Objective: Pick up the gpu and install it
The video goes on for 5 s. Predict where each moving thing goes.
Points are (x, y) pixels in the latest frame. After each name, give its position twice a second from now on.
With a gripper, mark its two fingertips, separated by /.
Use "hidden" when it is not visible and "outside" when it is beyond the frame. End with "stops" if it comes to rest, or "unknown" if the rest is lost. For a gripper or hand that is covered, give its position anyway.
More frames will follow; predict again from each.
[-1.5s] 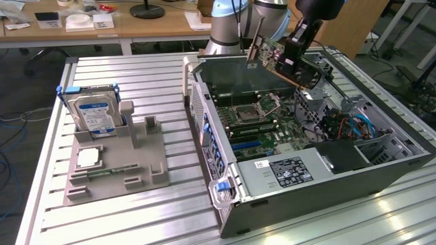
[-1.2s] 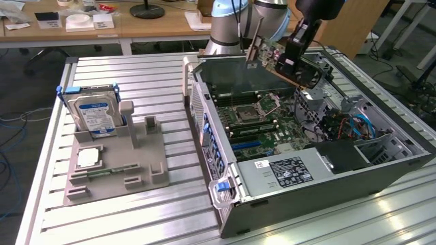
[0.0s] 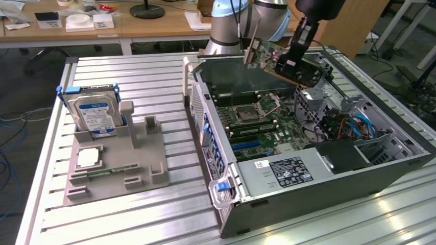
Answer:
black robot gripper: (287, 73)/(290, 68) (288, 73)/(290, 69) (289, 74)/(291, 69) (290, 74)/(291, 69) (291, 74)/(292, 70) (293, 75)/(294, 70) (294, 76)/(294, 71) stops

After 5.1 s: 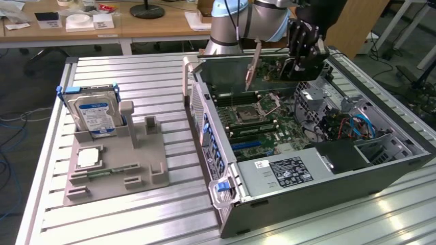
graphics card: (286, 69) (285, 69) (284, 70) (283, 71) (282, 72) (280, 73) (278, 76) (276, 79) (275, 81) (274, 84) (273, 88)
black robot gripper: (296, 78)/(294, 73) (295, 78)/(293, 73) (294, 79)/(292, 74) (292, 79)/(290, 75) (291, 80)/(289, 75) (289, 82)/(287, 77) (286, 85)/(284, 80) (285, 87)/(283, 82) (284, 89)/(282, 84) (283, 92)/(281, 87) (281, 95)/(279, 91)

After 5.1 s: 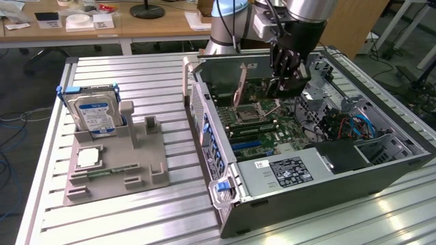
graphics card: (272, 88) (272, 90) (271, 91) (270, 93) (268, 97) (267, 101) (265, 105) (263, 108) (262, 110) (261, 113) (261, 115)
black robot gripper: (281, 96)/(279, 91) (280, 97)/(278, 93) (280, 99)/(277, 94) (278, 101)/(276, 96) (276, 104)/(274, 99) (275, 107)/(273, 103) (273, 111)/(271, 106) (271, 114)/(269, 109) (271, 117)/(269, 112) (270, 118)/(267, 114) (269, 120)/(267, 116)

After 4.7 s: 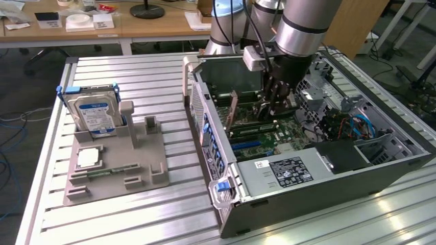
black robot gripper: (269, 119)/(267, 114) (269, 121)/(267, 116) (268, 122)/(266, 117) (268, 122)/(266, 118) (267, 123)/(265, 118) (267, 124)/(265, 119) (266, 125)/(264, 120) stops

